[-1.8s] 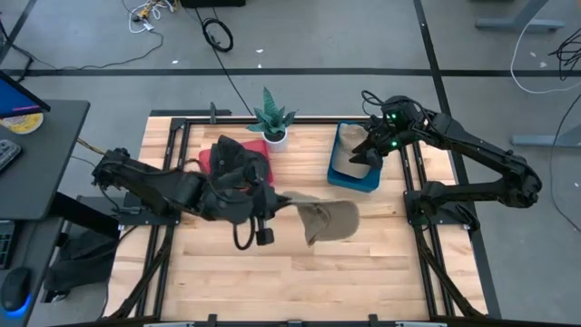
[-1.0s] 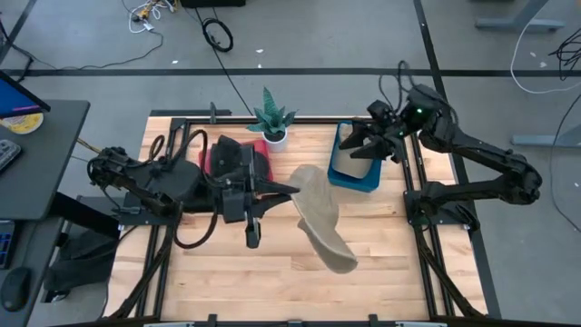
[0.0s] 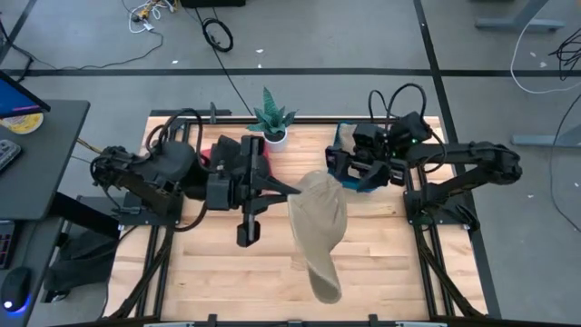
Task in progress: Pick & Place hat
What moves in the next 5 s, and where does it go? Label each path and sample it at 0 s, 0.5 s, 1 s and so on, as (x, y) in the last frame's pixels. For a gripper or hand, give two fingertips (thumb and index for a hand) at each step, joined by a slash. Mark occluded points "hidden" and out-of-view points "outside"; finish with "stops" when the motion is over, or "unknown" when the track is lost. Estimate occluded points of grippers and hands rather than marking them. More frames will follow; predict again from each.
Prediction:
beige baseball cap: (319, 227) (336, 216) (335, 207) (333, 197) (339, 187) (347, 182) (350, 172) (353, 160) (355, 154) stops
robot's left gripper: (299, 193)/(298, 195) (315, 187)/(315, 189) (318, 187)/(318, 188) (313, 157)/(317, 173) (288, 149)/(297, 169) (282, 162)/(291, 182) (279, 167)/(287, 184) stops
robot's right gripper: (358, 191)/(336, 185) (364, 196)/(339, 190) (353, 194)/(351, 193) (354, 184)/(353, 184) (364, 183)/(364, 183) (351, 173)/(351, 173) (350, 166)/(350, 166) (356, 158)/(356, 158) (356, 151)/(356, 151) stops

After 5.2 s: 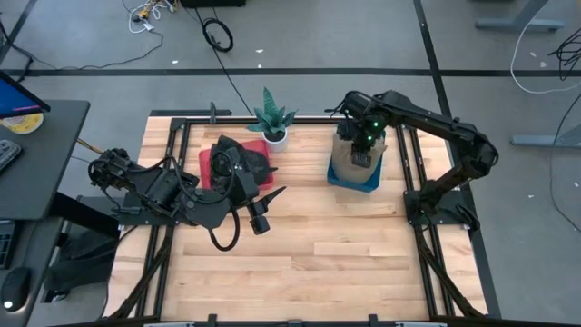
robot's left gripper: (278, 169)/(286, 186) (278, 169)/(285, 187) (278, 169)/(286, 186) (278, 169)/(286, 186) (278, 169)/(286, 186) (278, 169)/(285, 186) (277, 170)/(285, 187) (277, 174)/(281, 188) (301, 187)/(301, 188) (313, 185)/(313, 185) (272, 178)/(272, 178)
robot's right gripper: (353, 156)/(353, 156) (355, 159)/(355, 159) (358, 151)/(358, 151) (359, 147)/(359, 147) (360, 149)/(360, 149) (361, 149)/(366, 143) (368, 147)/(376, 135) (372, 162)/(372, 161) (361, 171)/(361, 171) (363, 177)/(363, 177) (363, 177)/(363, 176)

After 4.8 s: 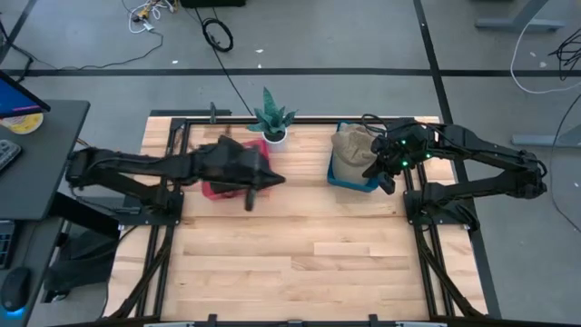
robot's left gripper: (288, 180)/(288, 180) (242, 175)/(242, 175) (223, 180)/(223, 180) (214, 184)/(214, 184) (219, 188)/(219, 189) (227, 193)/(227, 193) stops
robot's right gripper: (363, 177)/(363, 177) (363, 177)/(363, 176) (363, 177)/(363, 176) (363, 177)/(363, 176) (363, 177)/(363, 176) (363, 177)/(363, 176) (367, 182)/(367, 181) (370, 184)/(370, 184) (374, 194)/(374, 194) (383, 188)/(383, 188) (379, 197)/(379, 197)

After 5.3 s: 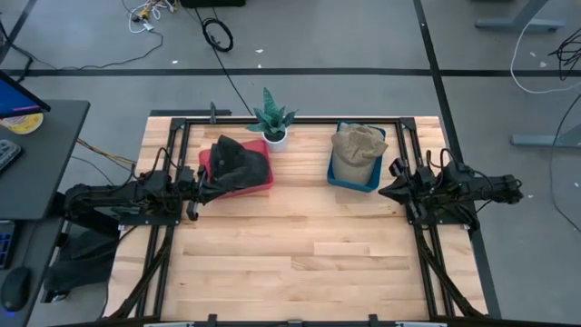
robot's right gripper: (379, 192)/(379, 192) (372, 190)/(372, 190) (366, 196)/(366, 196) stops

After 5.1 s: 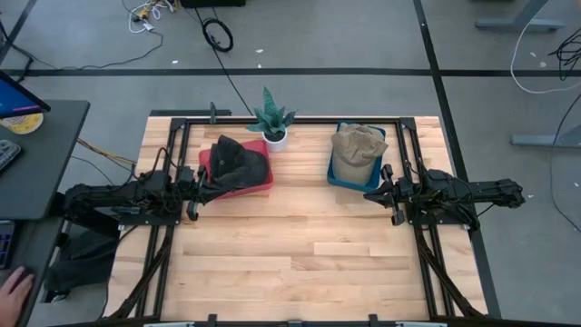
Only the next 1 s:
human hand: (1, 282)/(22, 268) (2, 275)/(21, 270) (7, 272)/(26, 271)

